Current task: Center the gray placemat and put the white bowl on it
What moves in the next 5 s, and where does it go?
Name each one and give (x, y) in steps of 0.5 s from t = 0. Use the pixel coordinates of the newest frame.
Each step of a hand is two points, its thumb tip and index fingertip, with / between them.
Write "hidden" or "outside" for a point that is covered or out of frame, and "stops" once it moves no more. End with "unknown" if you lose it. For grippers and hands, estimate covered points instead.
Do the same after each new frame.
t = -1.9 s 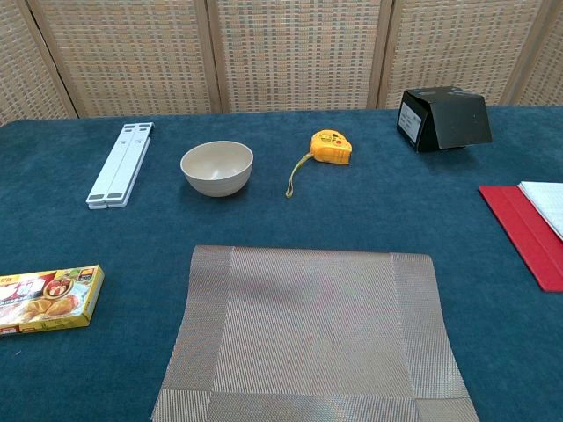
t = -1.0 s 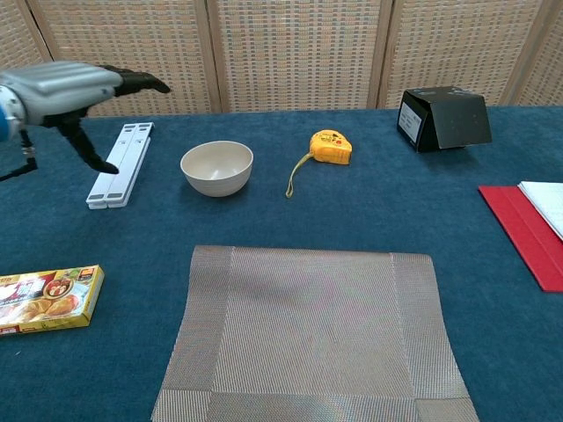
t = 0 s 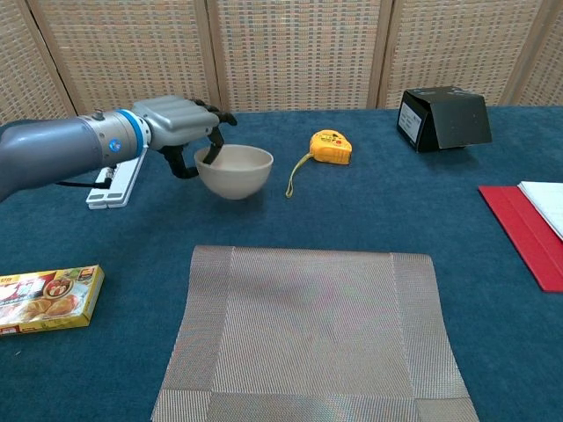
white bowl: (234, 171) (126, 114) (67, 153) (33, 177) stops
left robot hand: (199, 171)/(206, 163) (96, 127)/(104, 108) (36, 166)/(45, 147) (10, 175)/(29, 123) (53, 220)/(100, 145) (113, 357)/(174, 314) (136, 411)/(198, 382) (151, 420)/(215, 407) (167, 420)/(221, 408) (188, 413)/(212, 404) (189, 413)/(186, 408)

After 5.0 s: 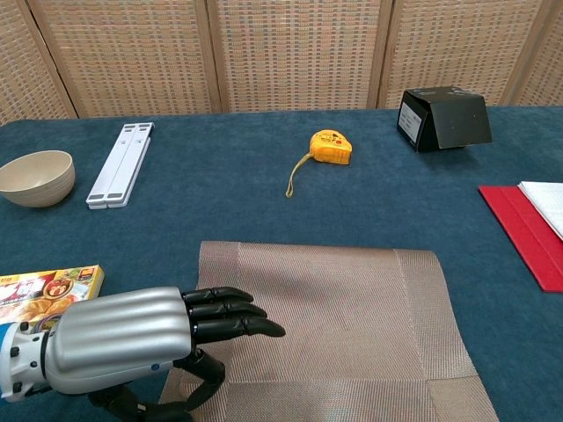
gray placemat: (324, 332) (320, 332) (322, 293) (313, 271) (306, 282) (307, 287) (307, 287) (307, 287) (306, 286) (301, 277) (297, 271)
left robot hand: (189, 413)/(186, 408) (240, 286)/(238, 280) (250, 165)/(248, 160) (223, 122)/(222, 113) (178, 105)/(185, 45) (82, 106)/(92, 0) outside outside outside outside outside
right robot hand: outside outside outside outside outside outside (561, 378)/(425, 308) (489, 398)/(355, 329) (463, 404)/(335, 336) (439, 386)/(332, 329) (421, 358)/(339, 326)

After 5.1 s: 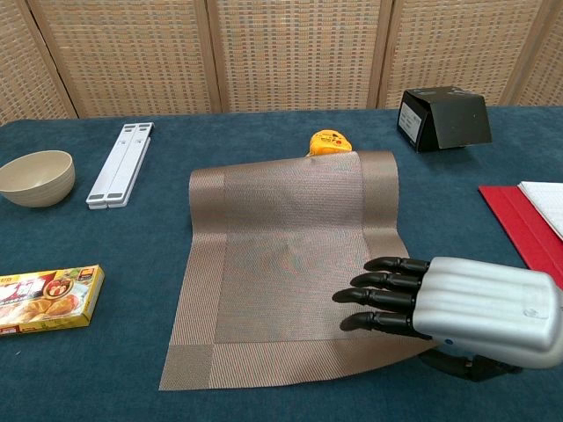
gray placemat: (296, 271) (308, 286) (341, 285) (405, 269) (412, 251) (410, 247) (410, 247) (410, 247) (410, 247) (413, 244) (415, 242)
left robot hand: outside outside outside outside outside (0, 176)/(37, 84) (117, 238)/(188, 129) (214, 289)/(293, 210) (245, 304)/(320, 235) (258, 287)/(316, 237) (267, 273)/(313, 235)
right robot hand: (419, 353)/(341, 326) (417, 345)/(421, 361) (454, 310)/(455, 322) (508, 220)/(496, 220) (551, 143)/(465, 132) (561, 96)/(532, 51) outside outside outside outside outside

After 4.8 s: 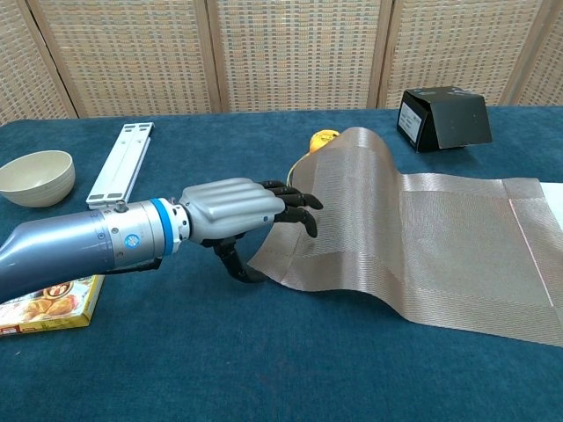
gray placemat: (414, 243) (415, 242) (419, 243) (422, 244) (423, 244) (423, 244) (422, 244) (388, 260) (352, 285) (336, 299) (331, 302)
left robot hand: (266, 278)/(314, 236) (270, 265)/(311, 232) (266, 259)/(293, 239) (264, 253)/(283, 242) (268, 246)/(280, 241) (273, 239)/(276, 239) (270, 226)/(273, 226) (221, 245)/(225, 245) (170, 302)/(175, 303) (147, 350)/(151, 353) (125, 372)/(202, 313)

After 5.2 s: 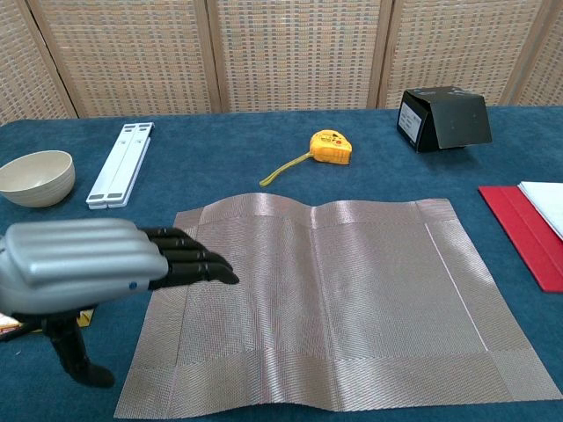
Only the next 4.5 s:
white bowl: (36, 178) (36, 178) (36, 178) (36, 178) (40, 160) (143, 143) (291, 207) (319, 260) stops
left robot hand: (114, 382)/(238, 281) (63, 191)/(121, 94) (28, 197)/(62, 132) (34, 215)/(43, 183) (42, 186)/(40, 164) (136, 175)/(139, 152) (261, 244)/(267, 228) (282, 297)/(306, 272) (263, 303)/(355, 225) (239, 248)/(329, 156)

